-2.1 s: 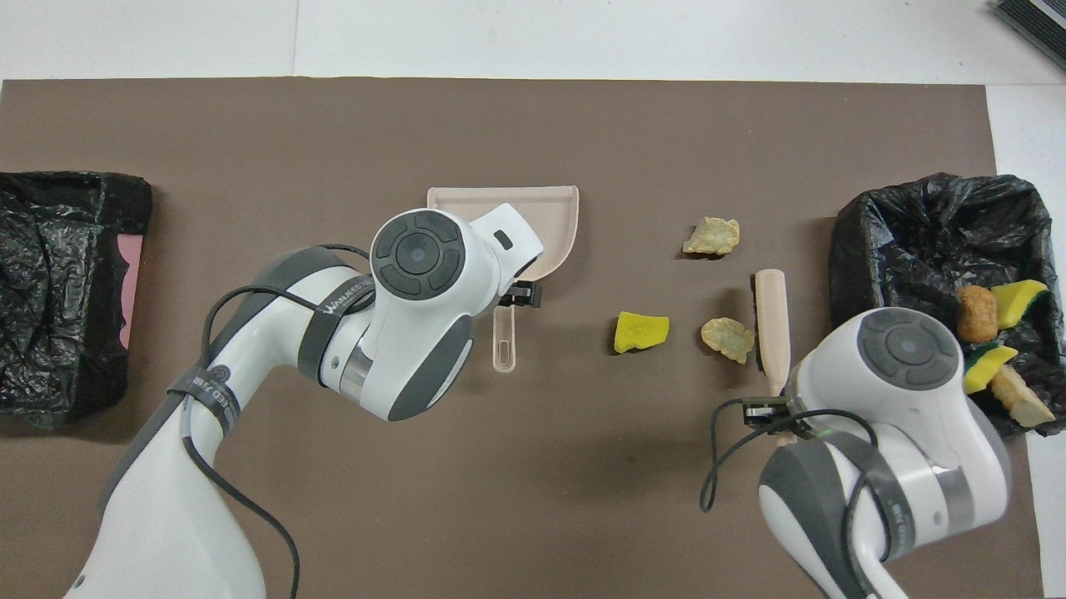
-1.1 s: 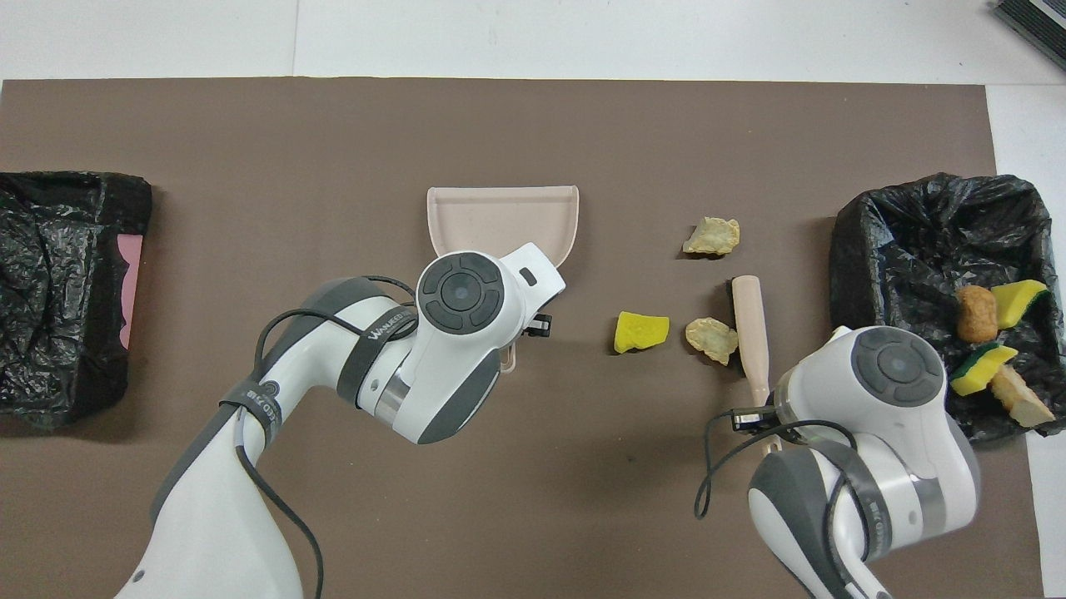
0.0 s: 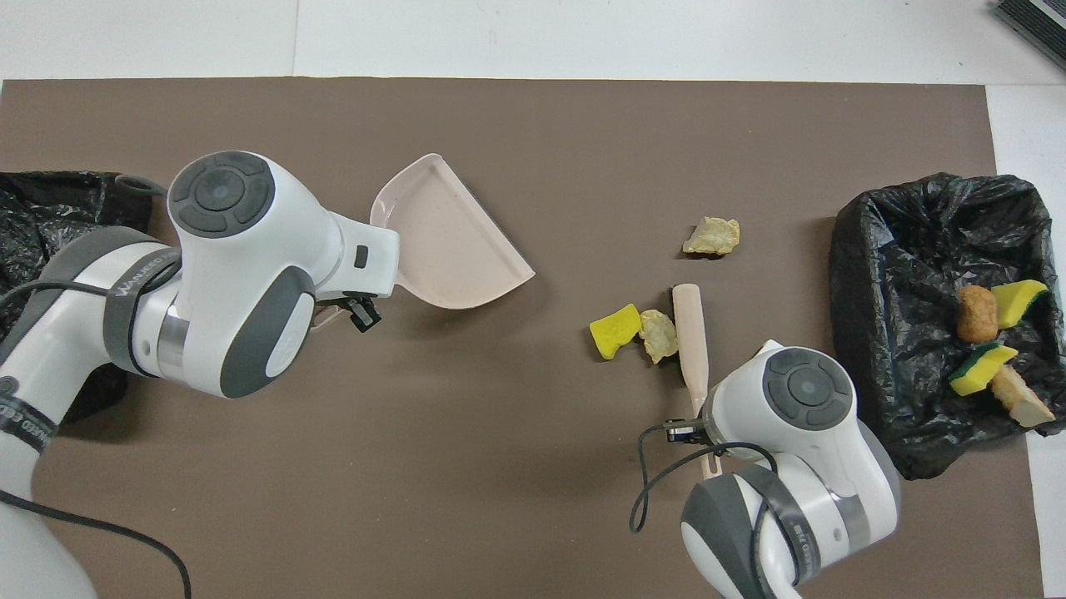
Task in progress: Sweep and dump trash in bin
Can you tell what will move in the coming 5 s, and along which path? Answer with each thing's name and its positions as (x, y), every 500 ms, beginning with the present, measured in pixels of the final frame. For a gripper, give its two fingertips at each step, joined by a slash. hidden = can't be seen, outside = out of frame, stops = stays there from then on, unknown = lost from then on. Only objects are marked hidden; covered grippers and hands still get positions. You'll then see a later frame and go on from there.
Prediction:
beige dustpan: (436, 246) (418, 281) (412, 313) (409, 323) (407, 323) (407, 318) (407, 288) (406, 282) (405, 284) (402, 286) (391, 288)
beige hand brush: (698, 379) (673, 386) (608, 387) (510, 384) (553, 341) (664, 284) (756, 266) (701, 291) (606, 316) (500, 339) (499, 341)
yellow sponge piece: (615, 329) (596, 331) (536, 337) (450, 350) (417, 356) (412, 354) (416, 325) (416, 321) (416, 323) (389, 286) (374, 274)
striped croissant piece: (658, 334) (631, 334) (571, 334) (483, 338) (454, 338) (455, 333) (458, 301) (457, 296) (456, 298) (424, 301) (403, 300)
pale bread chunk: (711, 236) (711, 236) (711, 236) (711, 236) hidden hidden (711, 236) (648, 258) (556, 289) (456, 318) (437, 329)
robot's left gripper: (362, 302)/(349, 285) (331, 316)/(324, 296) (328, 342)/(324, 321) (324, 352)/(320, 330) (324, 351)/(320, 330) (320, 346)/(315, 324) (327, 323)/(320, 303) (327, 325)/(319, 305) (326, 327)/(319, 308) (325, 331)/(317, 311) (309, 329)/(302, 310)
robot's right gripper: (712, 434)/(694, 435) (688, 441)/(671, 442) (628, 440)/(610, 441) (509, 448)/(491, 449) (548, 399)/(530, 399) (682, 336)/(664, 338) (787, 313)/(769, 316) (724, 333)/(707, 337) (623, 363)/(607, 367) (511, 396)/(495, 398) (506, 397)/(490, 399)

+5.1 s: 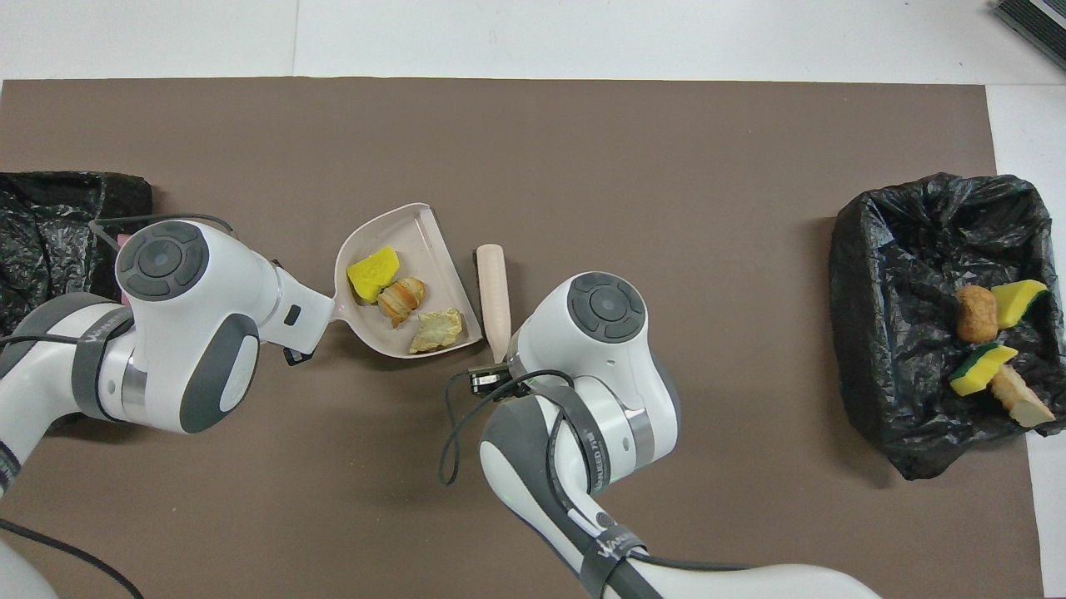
beige dustpan: (390, 288) (362, 282) (280, 259) (95, 239) hidden hidden hidden hidden (148, 208) (342, 178) (455, 182)
beige hand brush: (501, 341) (539, 347) (523, 408) (515, 461) stops
yellow sponge piece: (373, 273) (346, 265) (263, 241) (143, 221) hidden hidden hidden hidden hidden hidden hidden
striped croissant piece: (401, 299) (375, 294) (294, 274) (107, 257) hidden hidden (47, 353) stops
pale bread chunk: (436, 329) (405, 328) (324, 310) (140, 299) hidden hidden (18, 306) (18, 310) (18, 310) hidden (18, 310)
robot's left gripper: (308, 329)/(301, 309) (283, 321)/(278, 301) (189, 295)/(183, 273) outside outside outside outside outside (51, 267)/(33, 245) (321, 257)/(299, 247) (462, 254)/(440, 252)
robot's right gripper: (516, 392)/(500, 393) (560, 385)/(544, 386) (533, 471)/(515, 472) (530, 521)/(513, 522) (561, 507)/(509, 509) (645, 405)/(573, 415) (780, 302)/(705, 320) (939, 260)/(858, 273) (999, 266)/(910, 272) (995, 270)/(905, 273) (985, 270)/(896, 274)

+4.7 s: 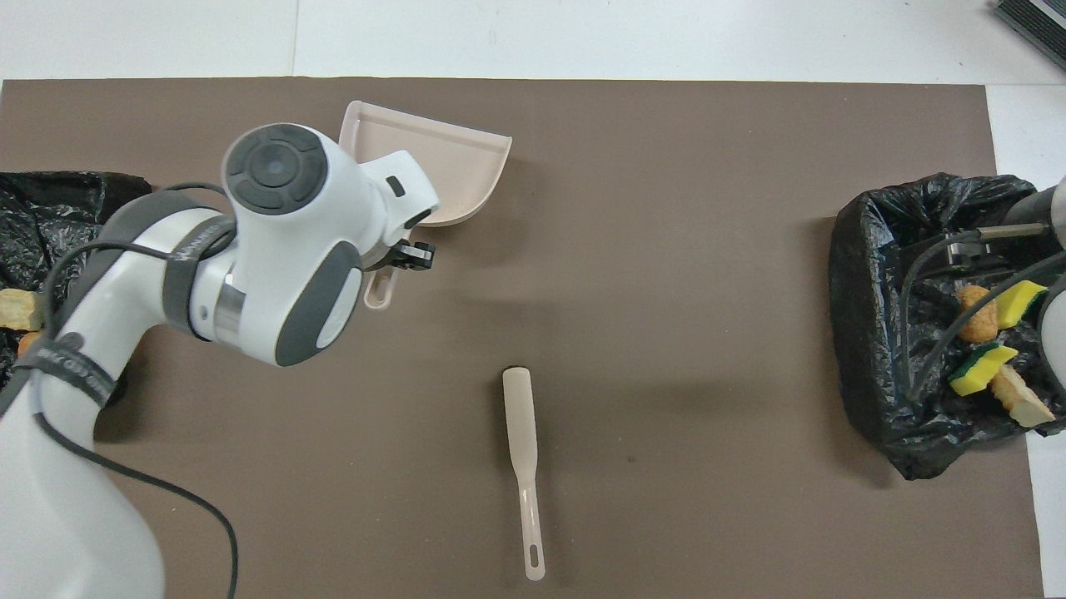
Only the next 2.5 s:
beige dustpan: (420, 171) (488, 192) (499, 204) stops
robot's left gripper: (406, 258)/(383, 253) (496, 263)/(475, 262) (516, 261)/(477, 262) (423, 236)/(356, 232) (224, 262)/(138, 247) (89, 267)/outside

